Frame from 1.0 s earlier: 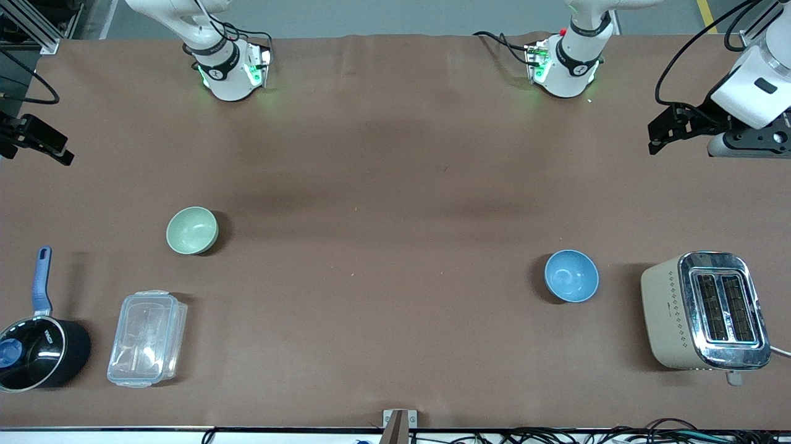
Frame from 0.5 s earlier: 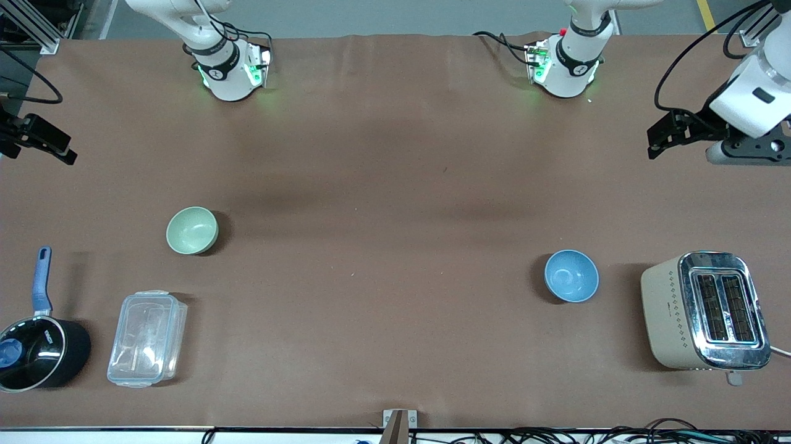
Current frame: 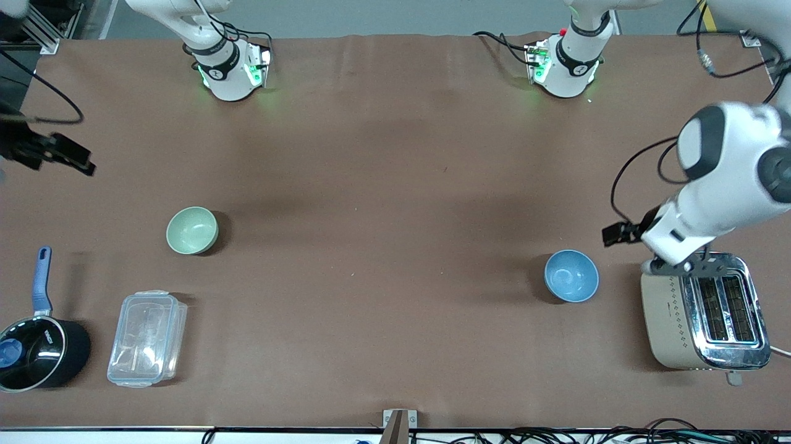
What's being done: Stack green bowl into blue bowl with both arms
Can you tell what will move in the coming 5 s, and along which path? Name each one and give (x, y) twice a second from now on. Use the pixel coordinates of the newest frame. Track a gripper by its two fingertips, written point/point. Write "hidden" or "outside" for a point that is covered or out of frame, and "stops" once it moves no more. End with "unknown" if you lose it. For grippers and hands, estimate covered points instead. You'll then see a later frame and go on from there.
green bowl: (192, 231) (192, 231) (192, 231) (192, 231) (192, 228) (187, 228) (239, 224) (335, 218) (374, 224) stops
blue bowl: (571, 275) (571, 275) (567, 275) (529, 283) (437, 251) (378, 230) stops
robot's left gripper: (608, 242)/(650, 243) (582, 276)/(615, 277) (585, 278)/(593, 278) (551, 283)/(553, 283) (448, 246)/(450, 246) (398, 228)/(400, 228) (400, 247)/(420, 245) (524, 264)/(567, 254) (609, 228)/(660, 223) (633, 181)/(684, 180) (635, 154)/(687, 153)
robot's right gripper: (41, 165)/(90, 170) (116, 220)/(155, 221) (147, 227)/(180, 228) (163, 223)/(188, 222) (174, 225)/(179, 225) (157, 225)/(159, 225) (215, 220)/(217, 220) (315, 206)/(317, 207) (352, 212)/(354, 213) stops

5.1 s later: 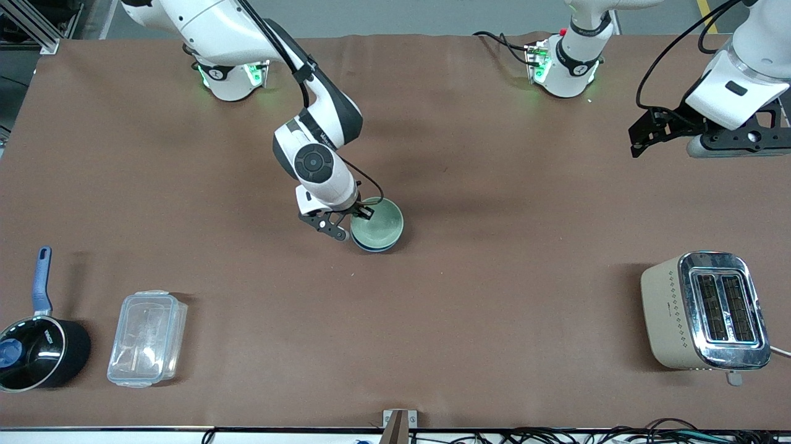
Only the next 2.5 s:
robot's left gripper: (635, 154)/(687, 153) (633, 154)/(685, 154) (635, 153)/(687, 155) (637, 158)/(689, 160) (639, 156)/(693, 159) (650, 152)/(704, 154)
robot's right gripper: (356, 212)/(357, 213) (355, 212)/(358, 214) (319, 216)/(340, 226) (158, 205)/(200, 220) (24, 163)/(77, 172) (1, 151)/(52, 157)

